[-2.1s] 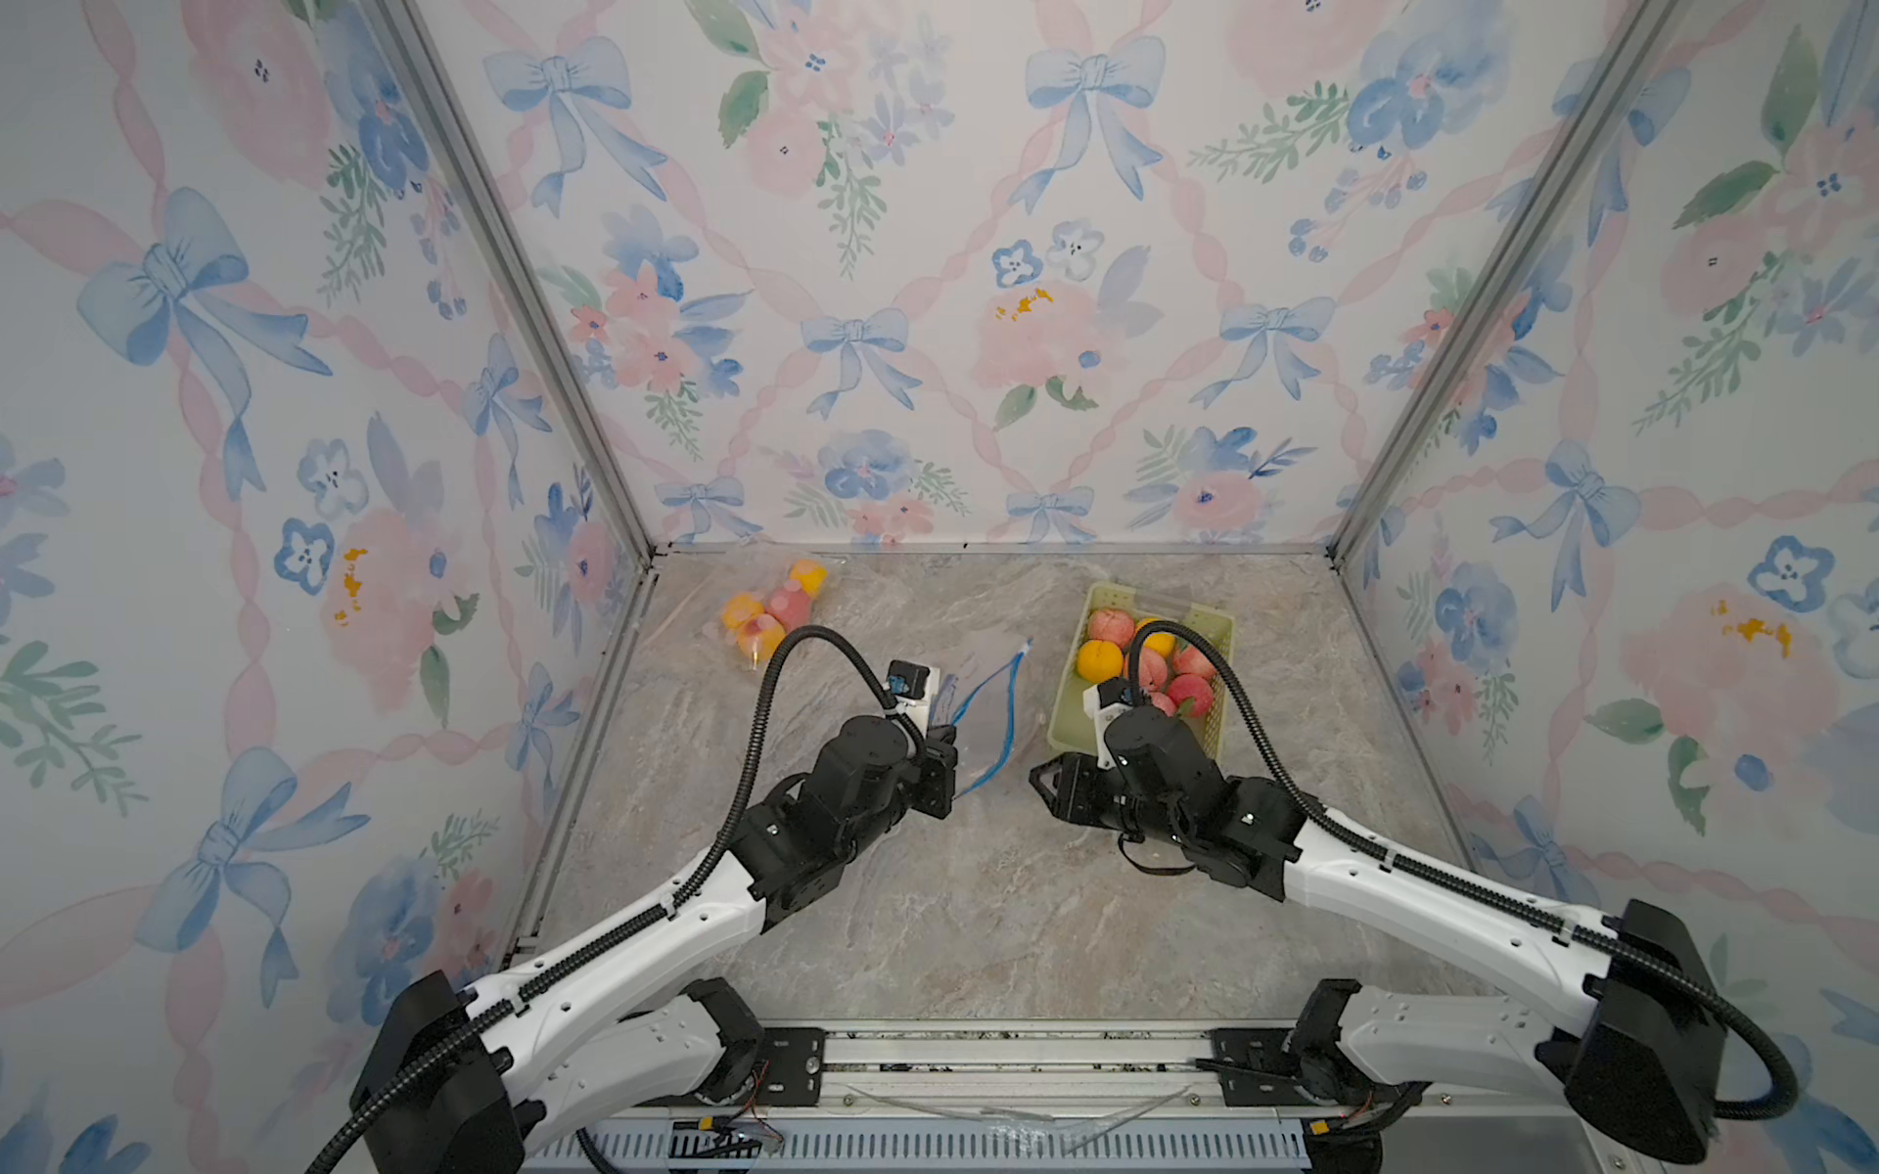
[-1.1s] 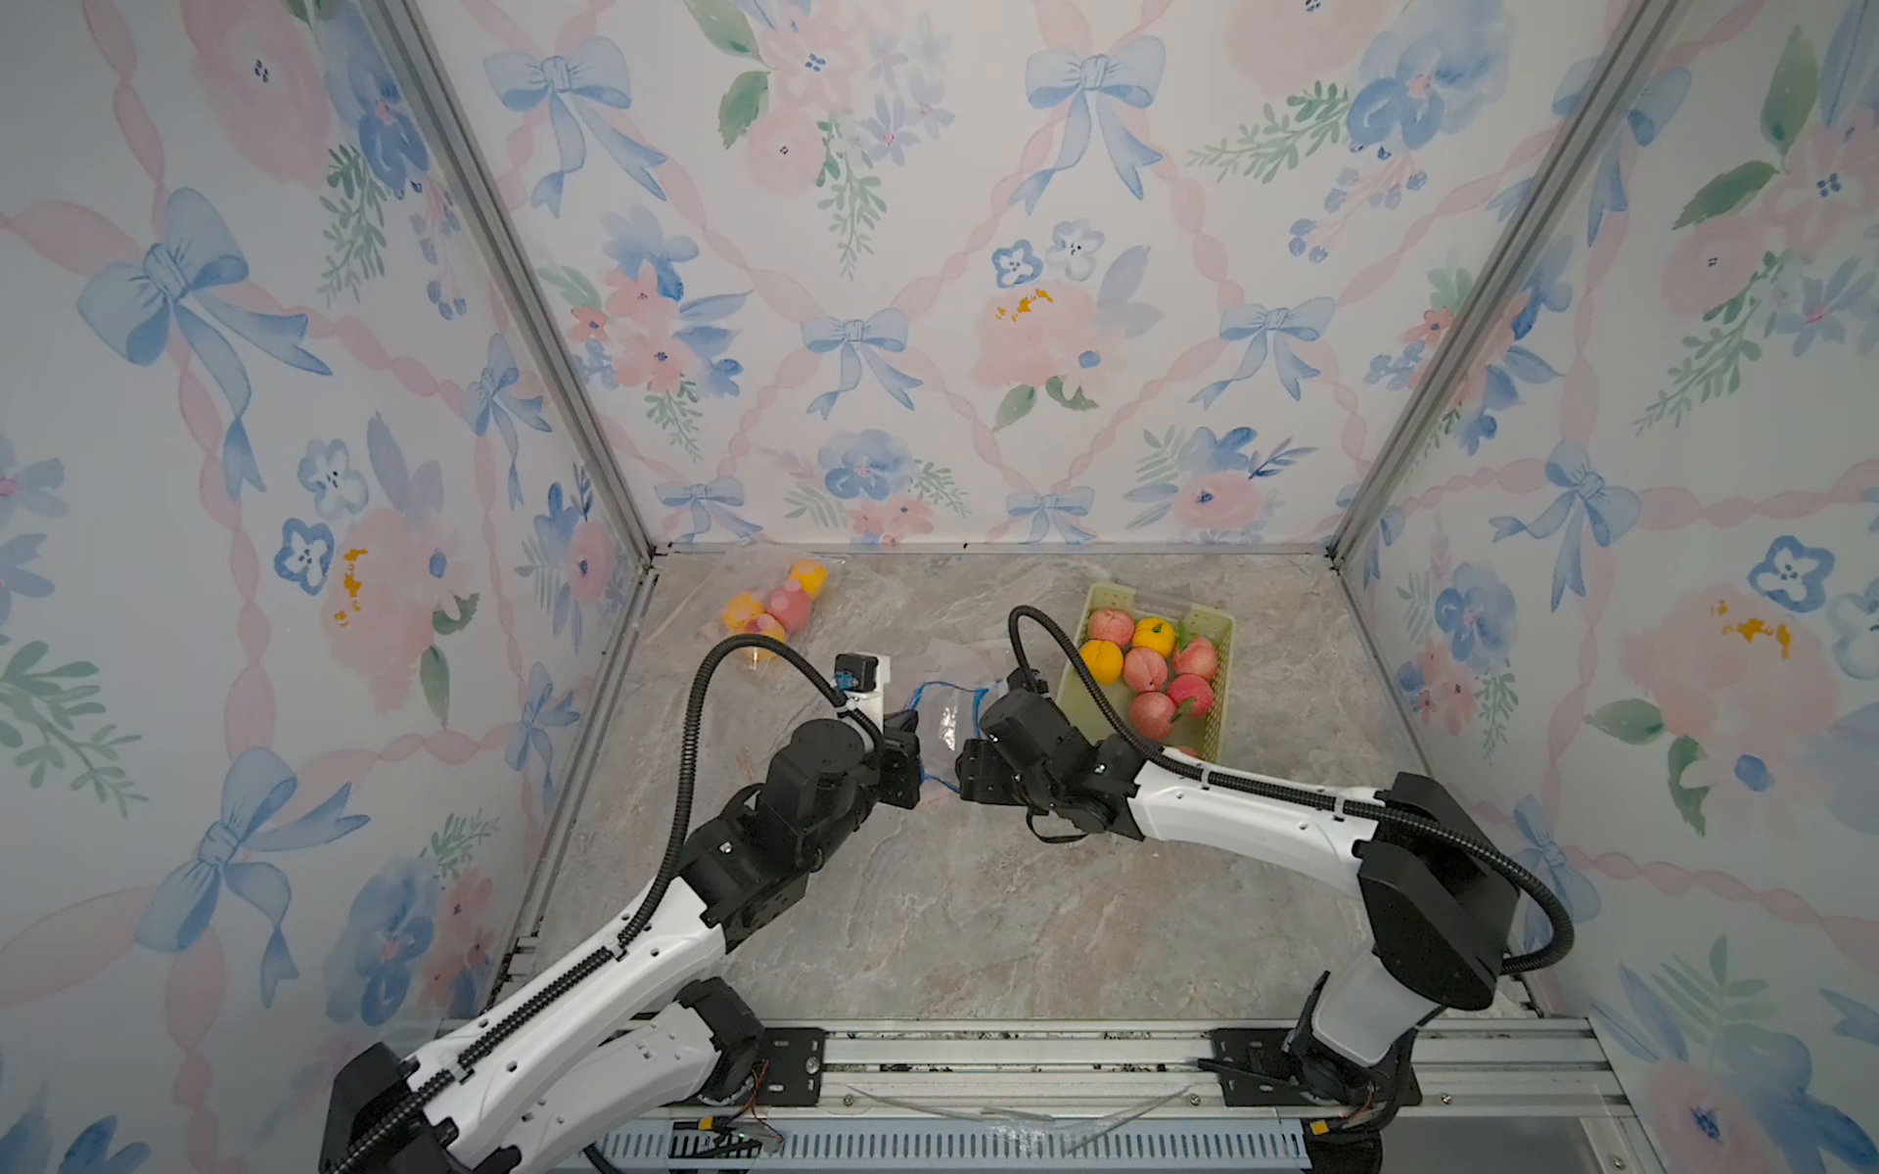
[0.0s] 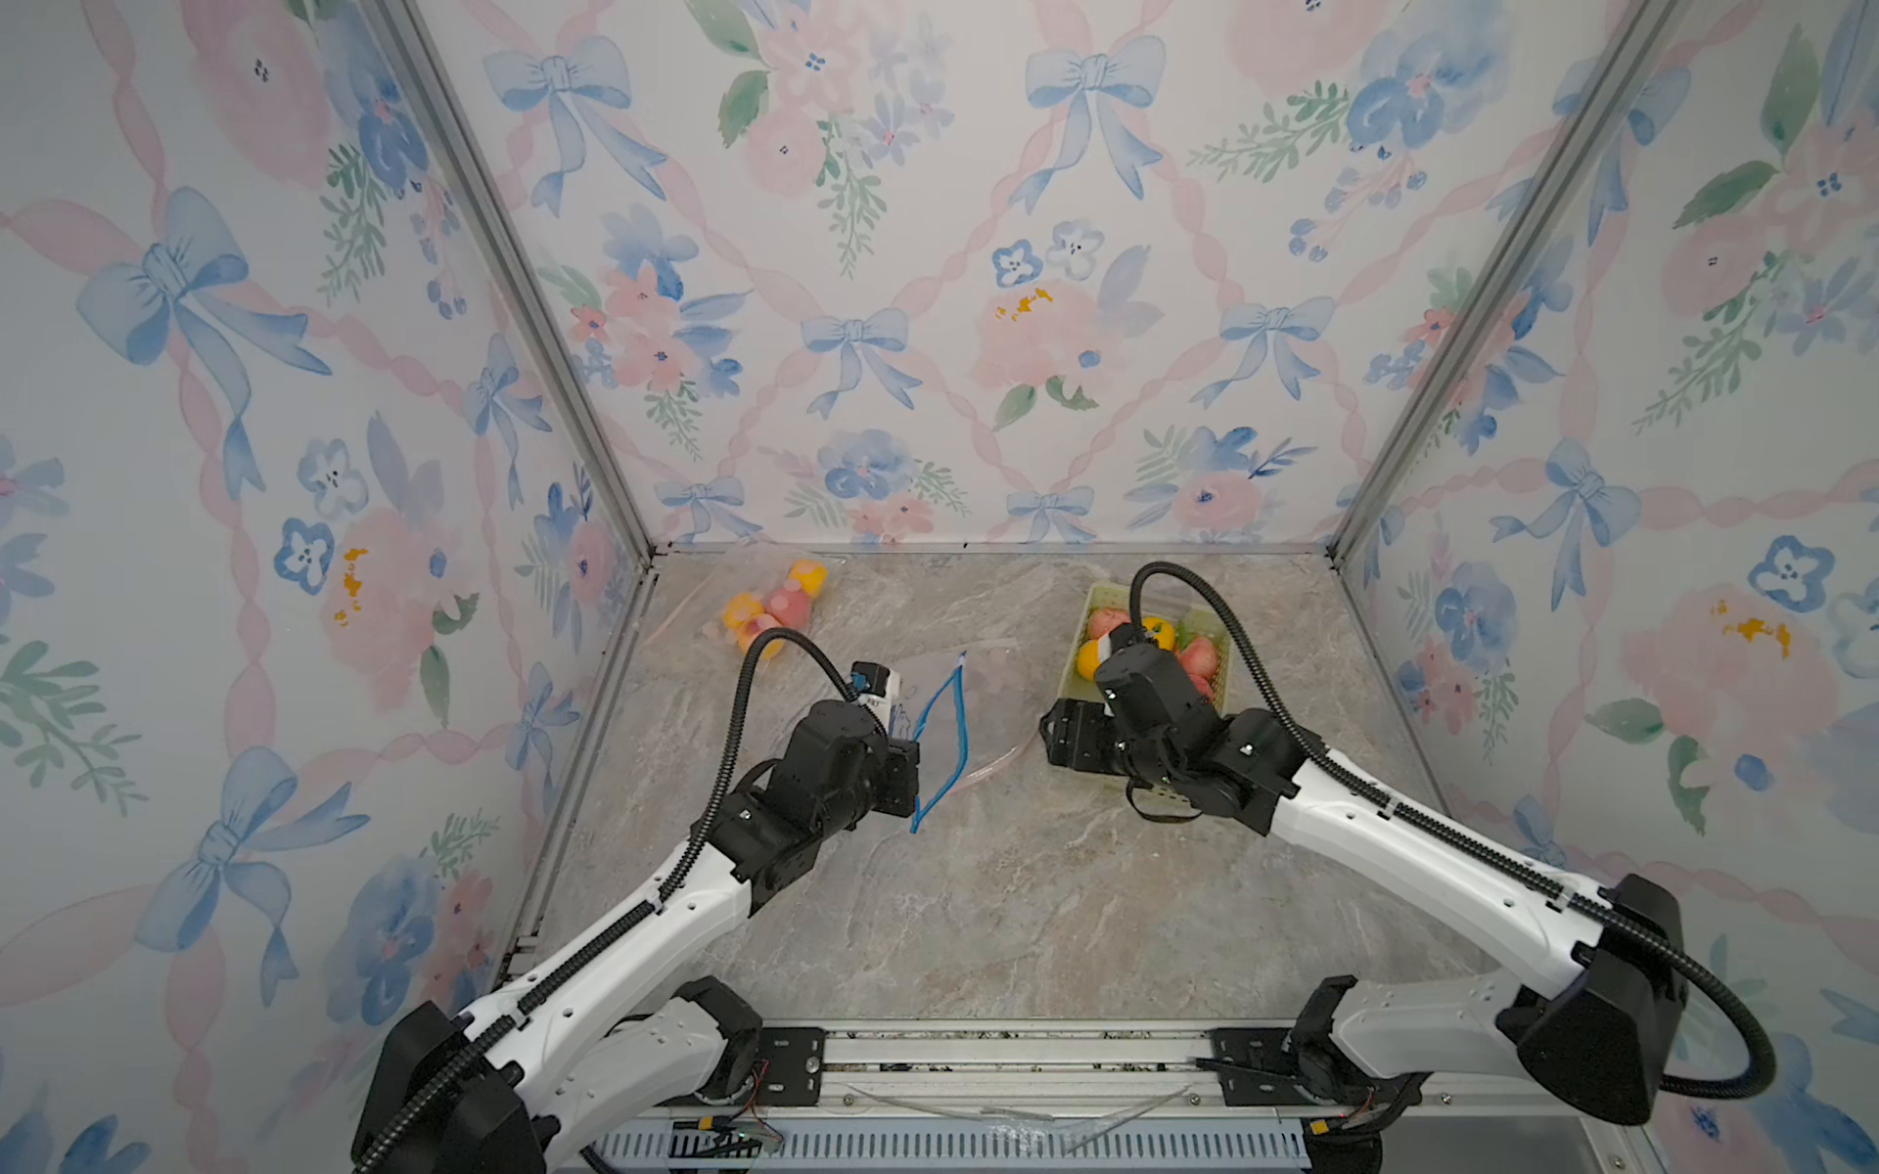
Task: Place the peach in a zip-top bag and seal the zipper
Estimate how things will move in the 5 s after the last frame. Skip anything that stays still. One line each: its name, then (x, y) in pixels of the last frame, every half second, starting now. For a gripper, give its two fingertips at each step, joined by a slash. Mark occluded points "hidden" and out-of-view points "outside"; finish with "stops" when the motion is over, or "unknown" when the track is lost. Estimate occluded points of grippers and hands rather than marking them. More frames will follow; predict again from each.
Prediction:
clear zip-top bag with blue zipper: (939, 743) (951, 748) (966, 751) (969, 757) (970, 756) (971, 755) (975, 759) (983, 767) (988, 776) stops
red-pink peach: hidden hidden (1145, 719) (1145, 719) (1085, 735) (1025, 751) (995, 767) (1008, 781) (1005, 797) (985, 805) (981, 804)
robot's left gripper: (915, 749)/(917, 749) (941, 754)/(943, 754) (958, 755)/(960, 755) (960, 763)/(961, 763) (961, 764)/(963, 764) (967, 756)/(968, 757) (978, 749)/(979, 749) (1002, 760)/(1004, 760) (1009, 767)/(1011, 767) (975, 772)/(977, 772) (971, 769)/(972, 769)
robot's right gripper: (1041, 726)/(1097, 733) (1138, 718)/(1203, 732) (1120, 708)/(1178, 716) (1131, 710)/(1170, 715) (1087, 694)/(1127, 698) (971, 755)/(1004, 749) (982, 773)/(1016, 770) (971, 794)/(1015, 772) (988, 788)/(1034, 764) (1044, 759)/(1095, 748) (1149, 741)/(1211, 752)

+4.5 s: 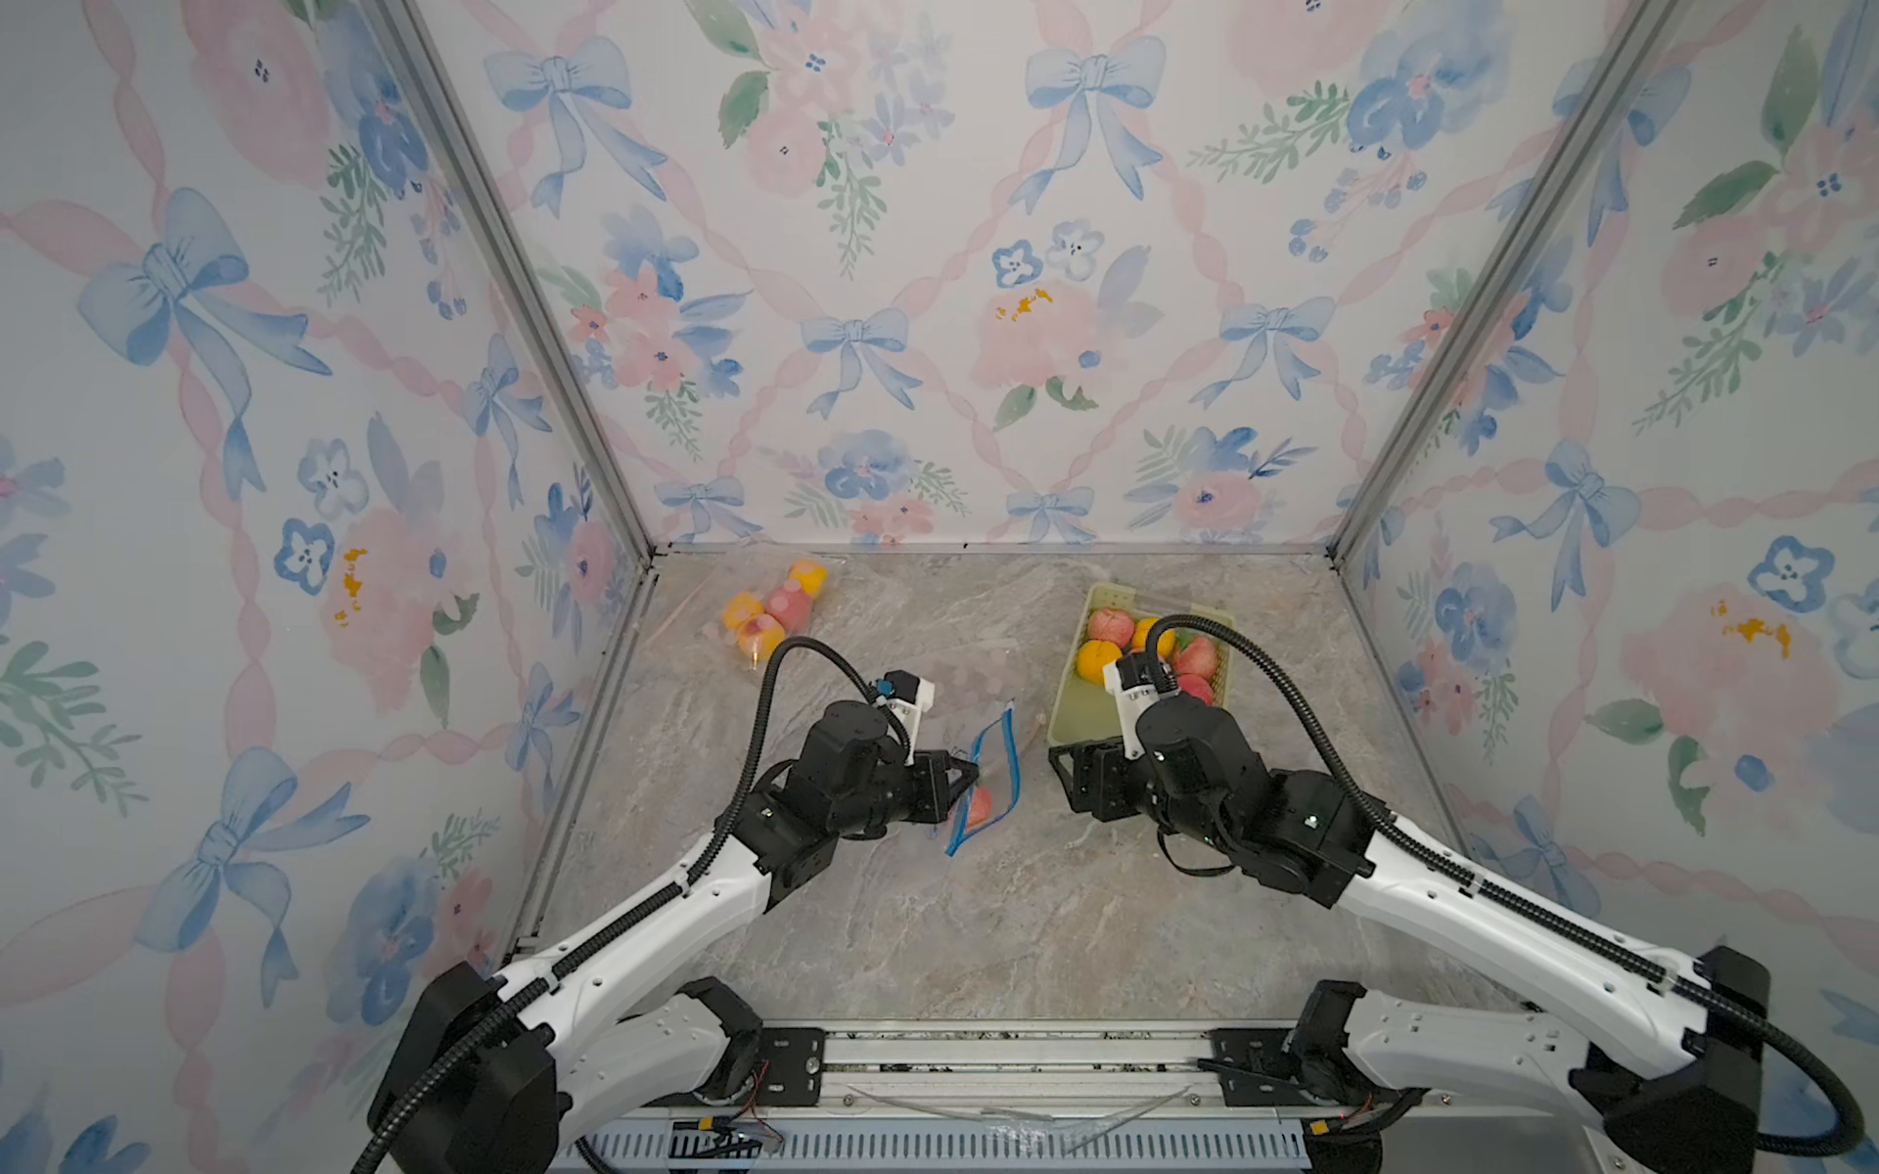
orange peach: hidden hidden (1177, 763) (1173, 765) (1166, 768) (1165, 769) (1159, 754) (1097, 738) (1026, 745) (1010, 751) hidden
robot's right gripper: (1052, 753)/(1105, 744) (1149, 742)/(1210, 752) (1139, 741)/(1194, 744) (1143, 757)/(1198, 757) (1127, 766)/(1183, 767) (1136, 777)/(1184, 776) (1139, 756)/(1177, 755) (1078, 722)/(1112, 723) (985, 734)/(1016, 734) (984, 736)/(1015, 738) (981, 745)/(1031, 741)

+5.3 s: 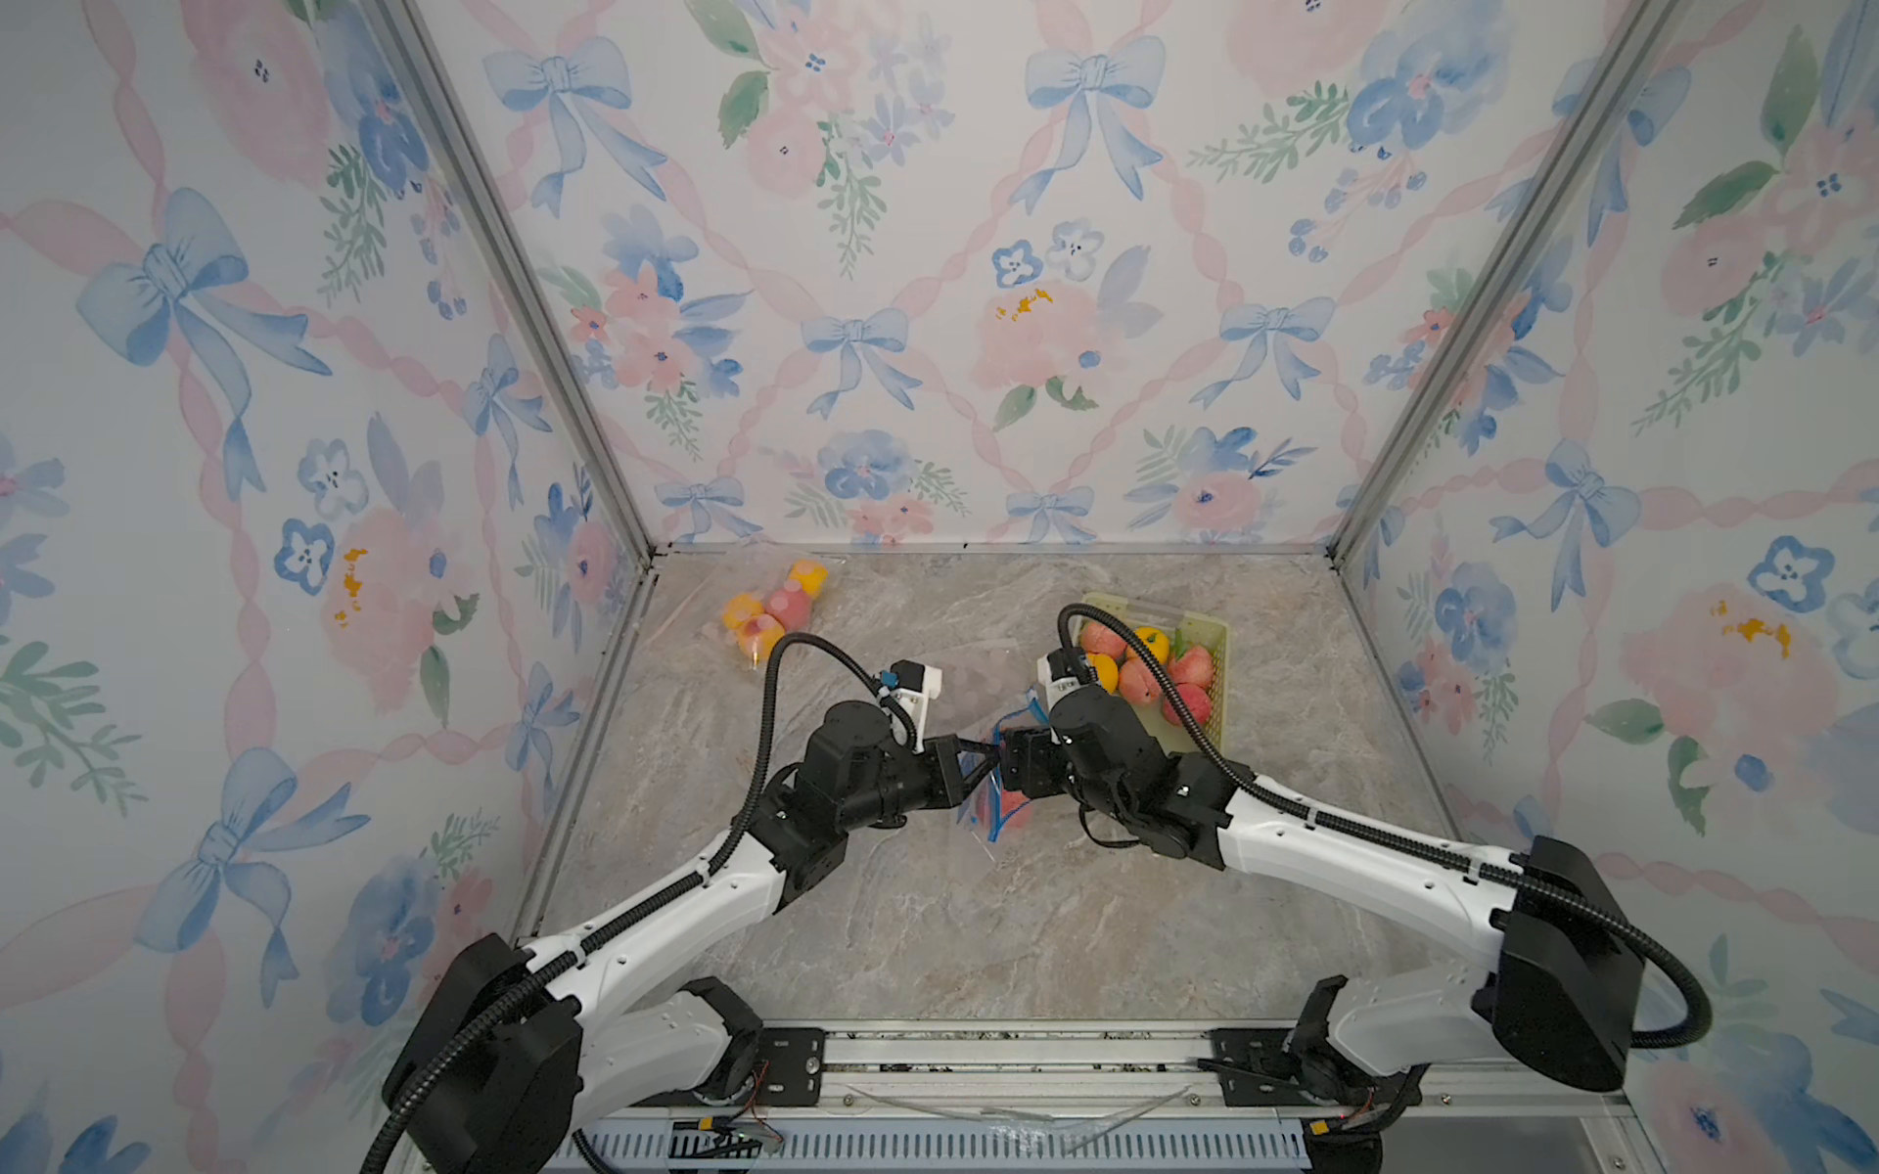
clear zip-top bag with blue zipper: (1001, 775) (998, 775) (996, 777) (998, 773) (1019, 792) (1014, 795) (1002, 789) (989, 787) (976, 780) (965, 777) (959, 775)
red-pink peach: (1007, 798) (1007, 801) (1000, 804) (1003, 802) (1022, 816) (1017, 821) (1005, 819) (992, 819) (978, 811) (965, 806) (959, 805)
orange peach: hidden (1013, 766) (1006, 764) (1004, 758) (1016, 772) (1011, 777) (999, 775) (986, 777) (974, 770) (965, 763) (959, 764)
robot's left gripper: (999, 755)/(1000, 754) (1000, 755)/(1001, 755) (997, 755)/(998, 754) (945, 768)/(947, 768) (933, 756)/(976, 758) (961, 757)/(1006, 762) (957, 756)/(959, 756) (951, 758)/(953, 758) (947, 754)/(949, 754) stops
robot's right gripper: (992, 740)/(1046, 732) (1030, 739)/(1080, 746) (1028, 773)/(1047, 777) (1040, 760)/(1042, 760) (1025, 762)/(1026, 762) (1022, 763)/(1023, 763) (1052, 761)/(1054, 760) (1009, 766)/(1045, 760) (1055, 686)/(1099, 687) (1141, 691)/(1192, 691) (1148, 698)/(1199, 690)

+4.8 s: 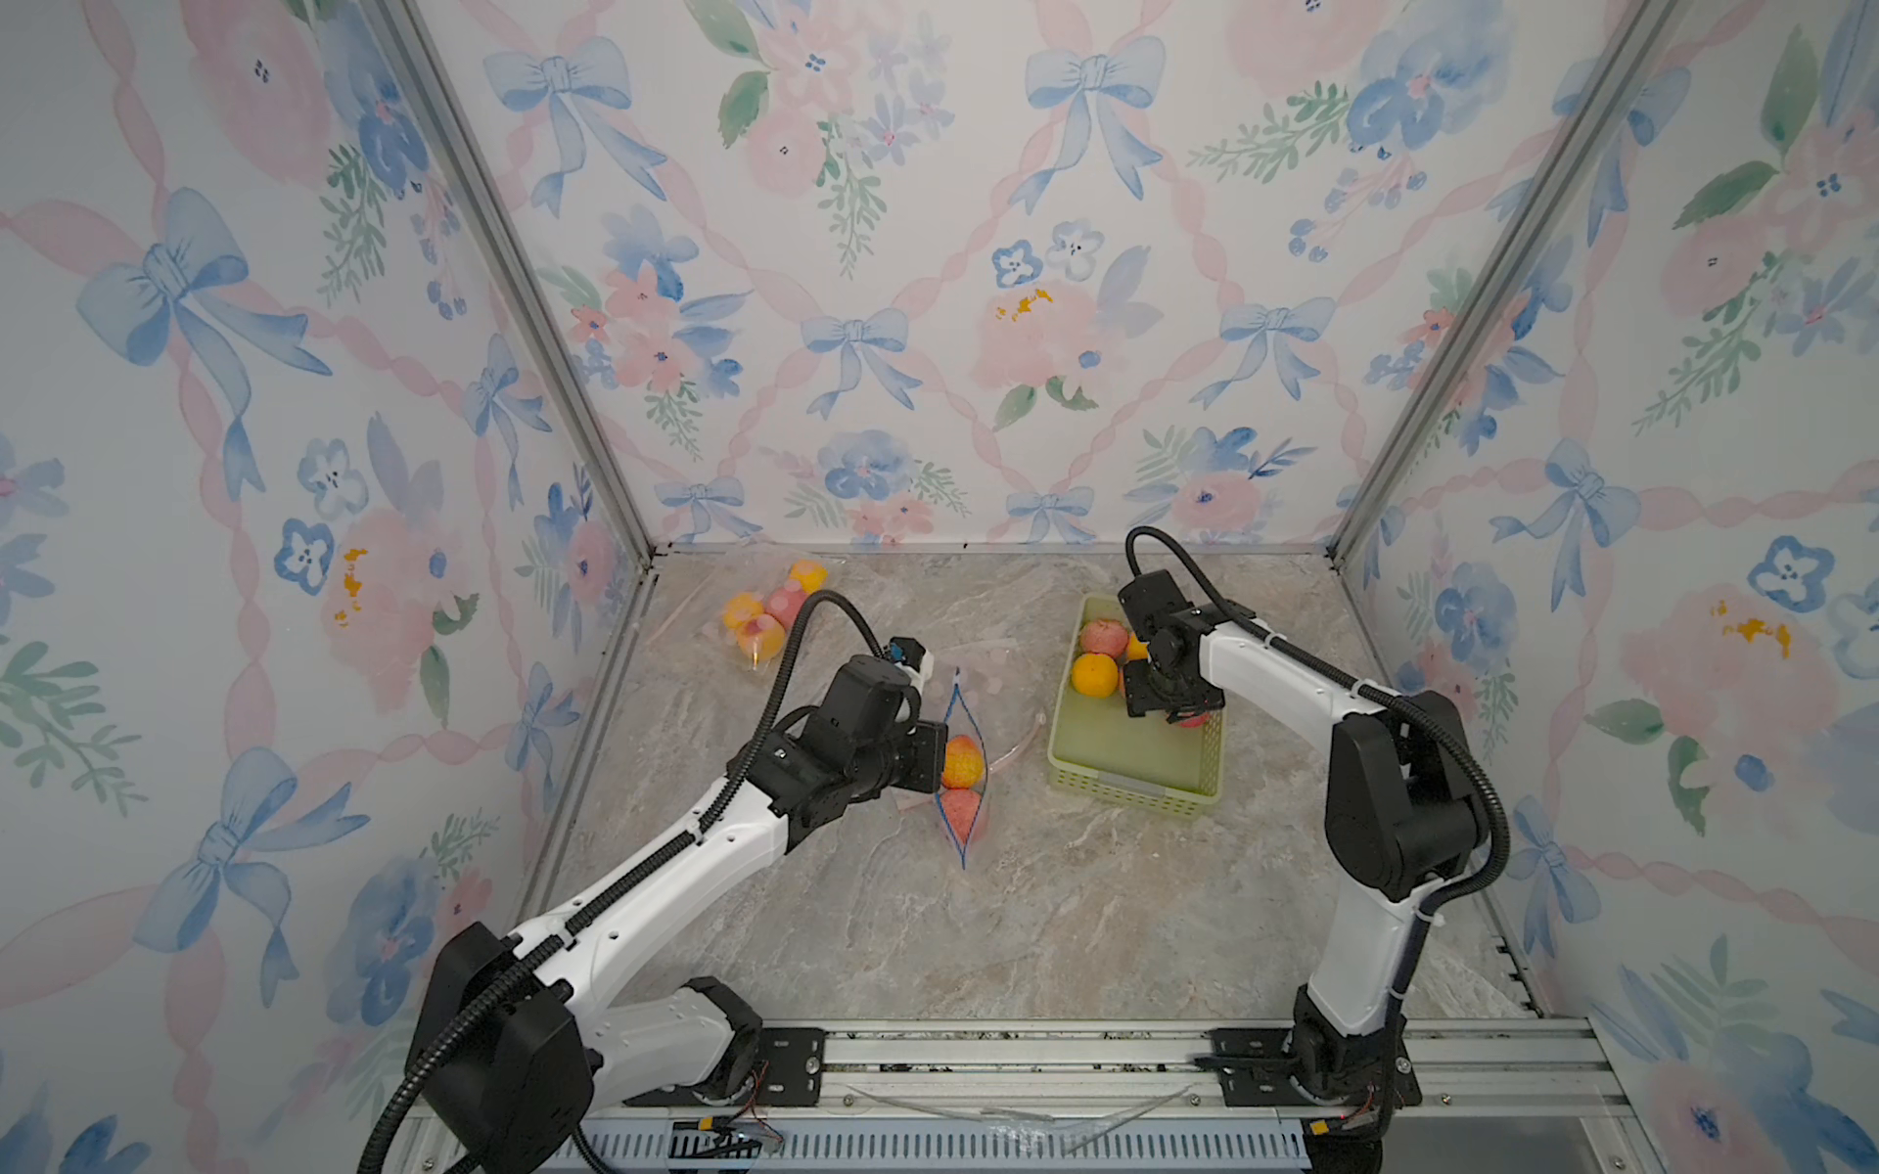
red-pink peach: (960, 804) (958, 806) (957, 809) (957, 810) (961, 817) (963, 824) (963, 828) (961, 831) (962, 833) (968, 838) (952, 861)
red peach: (1186, 710) (1182, 714) (1180, 714) hidden (969, 731) (965, 759) (965, 787) (962, 803) (957, 814) (957, 818) (934, 833)
robot's right gripper: (1144, 702)/(1196, 697) (1150, 706)/(1203, 696) (1152, 717)/(1192, 708) (1136, 683)/(1171, 679) (985, 713)/(1016, 707) (938, 741)/(967, 736) (949, 773)/(979, 767) (958, 787)/(1008, 773) (980, 776)/(1022, 766) (965, 792)/(1025, 784) (971, 832)/(1035, 818)

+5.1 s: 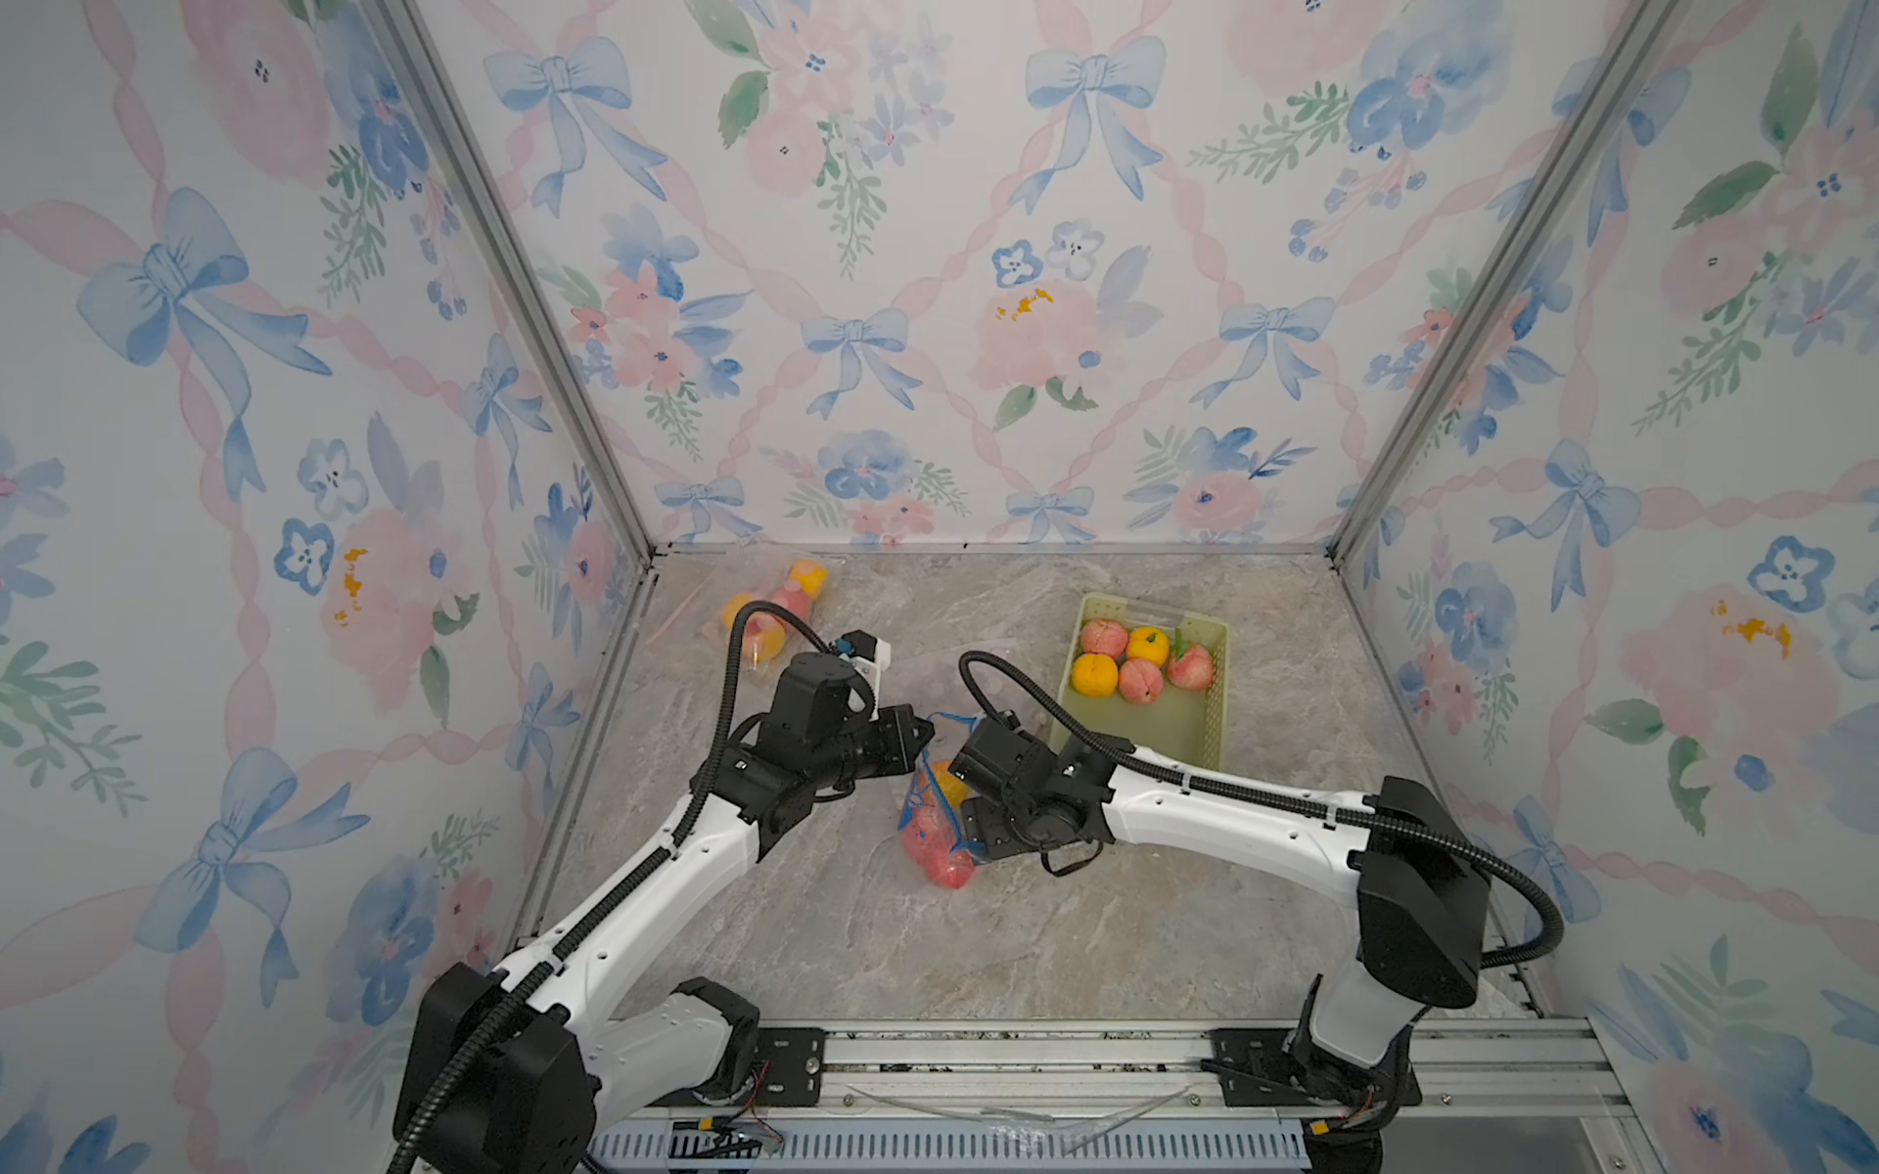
pale pink peach: (1139, 681) (1139, 681) hidden (1139, 681) (1137, 681) (1142, 684) (1110, 701) (1028, 733) (989, 756) (977, 774) (966, 792)
robot's right gripper: (975, 836)/(1040, 821) (954, 780)/(1017, 773) (1028, 691)/(1087, 697) (1129, 687)/(1187, 701) (1119, 678)/(1171, 690) (1122, 674)/(1163, 685) (1140, 668)/(1176, 676) (1035, 709)/(1071, 704) (936, 775)/(969, 763) (953, 776)/(991, 768) (949, 773)/(1009, 762)

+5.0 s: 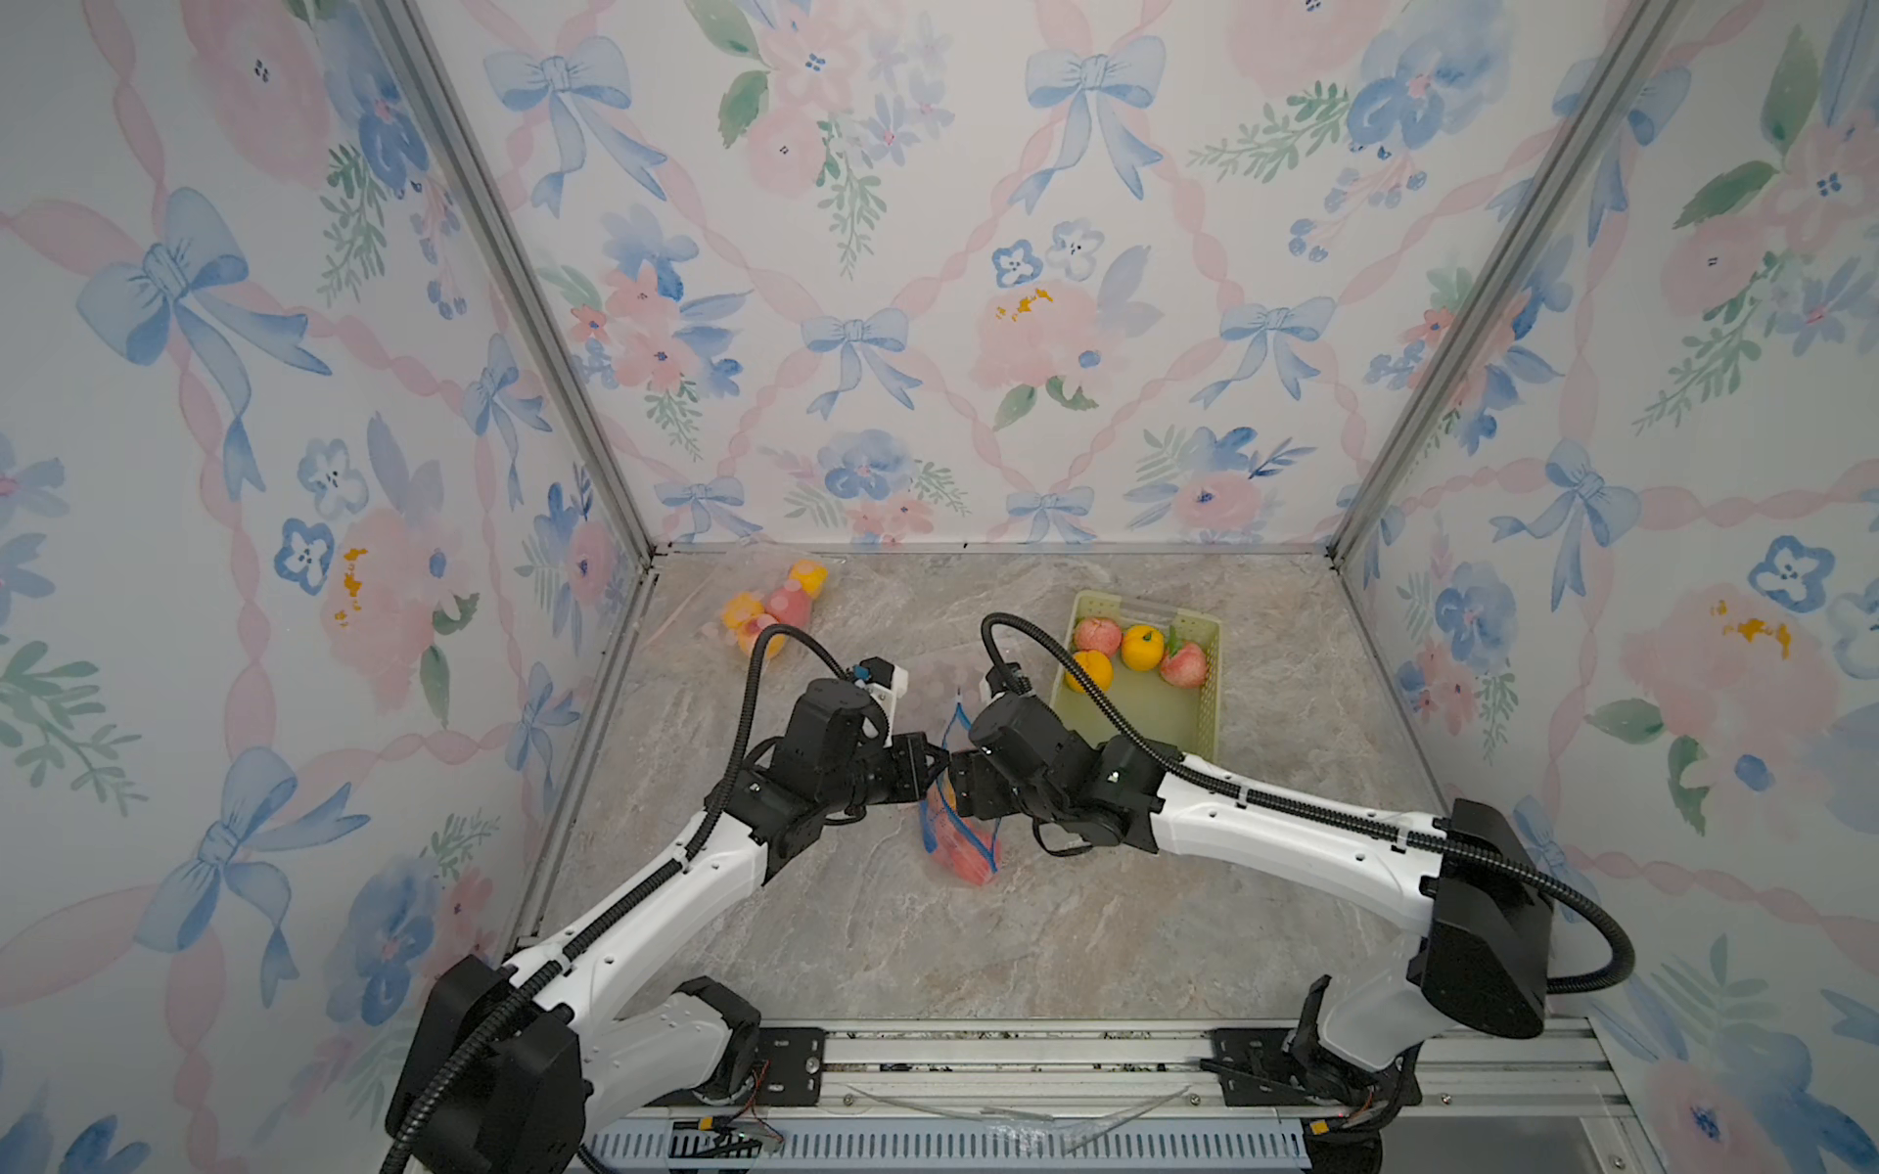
clear zip-top bag with blue zipper: (960, 804) (958, 804) (958, 804) (960, 813) (1022, 828) (1063, 845) (1067, 864) (1072, 864) (1064, 862) (1033, 845) (1022, 836)
red-pink peach: (969, 863) (967, 863) (967, 864) (972, 872) (1066, 866) (1107, 872) (1113, 886) (1116, 881) (1106, 882) (1072, 875) (1063, 872)
orange peach: (963, 787) hidden hidden hidden (986, 819) (1013, 836) (1015, 860) (1021, 854) (1012, 856) (986, 831) (981, 825)
red peach: (957, 839) (955, 838) (954, 838) (951, 842) (1019, 851) (1054, 863) (1056, 882) (1060, 881) (1053, 879) (1025, 863) (1022, 857)
pale pink peach: (966, 792) (962, 792) (961, 794) (963, 804) (1019, 825) (1054, 839) (1058, 862) (1062, 862) (1056, 860) (1042, 839) (1028, 819)
robot's left gripper: (947, 759)/(949, 759) (946, 759)/(947, 758) (947, 759)/(948, 759) (938, 757)/(951, 755) (883, 727)/(916, 729) (907, 772)/(938, 797) (959, 776)/(978, 823) (984, 801)/(989, 823) (988, 819)/(989, 821) (993, 800)/(993, 802) (994, 786)/(994, 788)
robot's right gripper: (949, 773)/(1009, 762) (961, 759)/(1016, 753) (964, 801)/(1008, 801) (980, 804)/(982, 804) (1039, 798)/(1040, 798) (1077, 813)/(1078, 813) (1083, 832)/(1084, 831) (1081, 839)/(1082, 838) (1082, 837)/(1082, 836) (1084, 842)/(1099, 825) (1028, 830)/(1045, 798)

